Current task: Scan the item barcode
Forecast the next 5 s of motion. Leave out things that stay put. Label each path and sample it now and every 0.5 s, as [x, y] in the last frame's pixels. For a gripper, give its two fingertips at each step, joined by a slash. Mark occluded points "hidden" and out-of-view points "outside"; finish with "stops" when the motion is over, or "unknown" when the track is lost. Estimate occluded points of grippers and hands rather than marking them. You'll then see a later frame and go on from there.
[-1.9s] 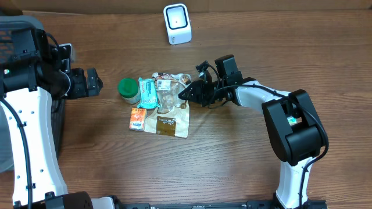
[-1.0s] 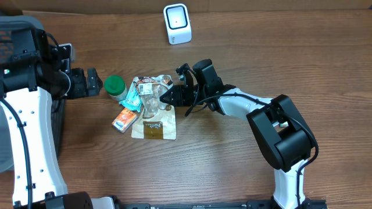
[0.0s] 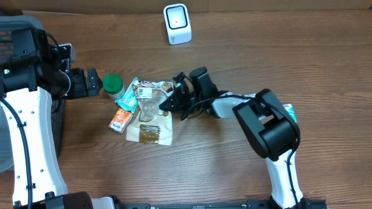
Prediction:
beige and brown snack pouch: [151, 113] [174, 92] [187, 87] [193, 102] [201, 49] hidden [192, 17] [192, 18] [192, 21] [205, 33] [245, 61]
robot's right gripper: [162, 108]/[162, 108] [187, 80]/[187, 80] [198, 80]/[198, 80] [199, 96]/[199, 96] [206, 41]/[206, 41] [199, 6]/[199, 6] [191, 11]/[191, 11] [191, 13]/[191, 13] [190, 19]/[190, 19] [192, 31]/[192, 31] [244, 60]/[244, 60]

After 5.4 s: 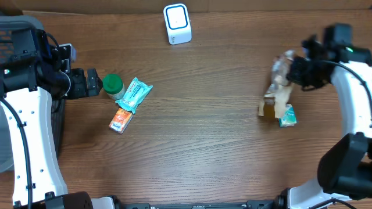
beige and brown snack pouch: [278, 86] [286, 99] [289, 105] stops
jar with green lid: [114, 87] [114, 87] [114, 87] [114, 87] [114, 87] [114, 87] [116, 85] [134, 79] [164, 73] [172, 72] [174, 72]
teal wipes packet: [134, 95] [134, 95] [134, 95] [134, 95] [134, 95] [134, 95] [134, 95] [142, 98] stops
robot's left gripper: [64, 91]/[97, 85] [64, 91]/[97, 85] [64, 91]/[97, 85] [63, 85]/[96, 79] [79, 76]/[108, 68] [91, 87]/[91, 87] [101, 87]/[101, 87] [119, 83]/[119, 83] [154, 82]/[154, 82] [173, 86]/[173, 86] [148, 41]/[148, 41]
robot's right gripper: [289, 77]/[289, 77] [293, 84]/[311, 103] [244, 73]/[267, 82] [224, 74]/[245, 81] [221, 76]/[243, 82] stops

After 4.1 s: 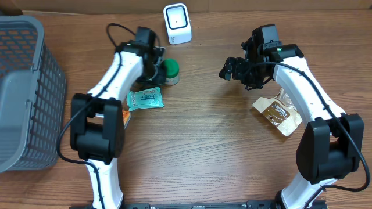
jar with green lid: [170, 71] [173, 72] [175, 73] [177, 73] [192, 81] [201, 86] stops
teal wipes packet: [145, 99] [145, 99] [145, 99] [145, 99] [145, 99] [145, 99] [145, 99] [145, 99] [151, 93] [154, 92] [156, 90]
small orange packet: [120, 120] [120, 120] [120, 120] [120, 120] [120, 120] [120, 120] [120, 120] [120, 121] [134, 107] [138, 108] [141, 109]
robot's left gripper: [161, 82]/[161, 82] [170, 84]/[170, 84] [153, 45]/[153, 45] [168, 64]/[168, 65] [186, 84]/[186, 84] [151, 74]/[151, 74] [111, 113]/[111, 113] [114, 123]/[114, 123] [136, 108]/[136, 108] [150, 111]/[151, 111] [97, 86]/[125, 80]
robot's right gripper: [221, 75]/[242, 81] [221, 75]/[242, 81] [220, 76]/[241, 81] [218, 76]/[239, 81] [218, 76]/[239, 82] [216, 77]/[238, 82] [209, 79]/[232, 82] [209, 79]/[232, 81] [209, 79]/[232, 81] [209, 79]/[232, 81] [192, 80]/[214, 76]

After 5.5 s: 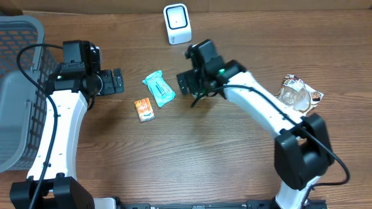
jar with green lid: [201, 86] [201, 86] [200, 89] [199, 95] [199, 98] [198, 98] [198, 98] [198, 98] [199, 99] hidden hidden
robot's right gripper: [181, 83]/[206, 74] [187, 82]/[212, 74] [187, 87]/[212, 80] [178, 89]/[202, 81] [179, 94]/[202, 86] [192, 92]/[217, 91] [190, 102]/[212, 102] [188, 105]/[210, 105] [194, 107]/[210, 107] [212, 103]/[224, 101] [192, 110]/[209, 104]

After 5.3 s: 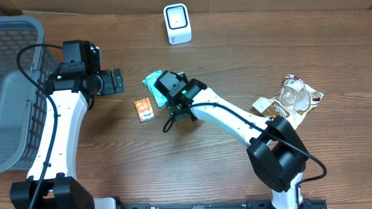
jar with green lid: hidden [195, 105] [208, 100] [208, 100] [206, 100] [202, 98] [204, 97] stops
robot's right gripper: [178, 110]/[198, 101] [170, 112]/[189, 103] [206, 89]/[230, 85] [216, 87]/[232, 86] [213, 99]/[222, 98] [200, 108]/[207, 106] [203, 89]/[213, 89] [209, 80]/[226, 81] [204, 93]/[223, 93] [196, 110]/[217, 106] [199, 107]/[215, 105]

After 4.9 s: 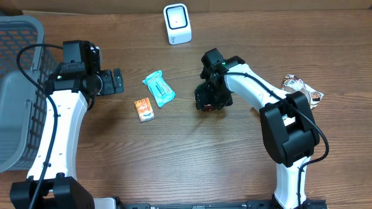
jar with green lid: [206, 98] [214, 96] hidden hidden [205, 96] [197, 97] [190, 97] [191, 97] [192, 97] [195, 96] [202, 92]
robot's right gripper: [199, 108]/[216, 105] [204, 107]/[221, 105] [212, 102]/[227, 97] [207, 105]/[228, 99] [203, 103]/[226, 96] [182, 104]/[202, 96] [180, 99]/[199, 91] [175, 100]/[192, 93] [171, 106]/[183, 101] [179, 100]/[191, 95] [194, 89]/[206, 85]

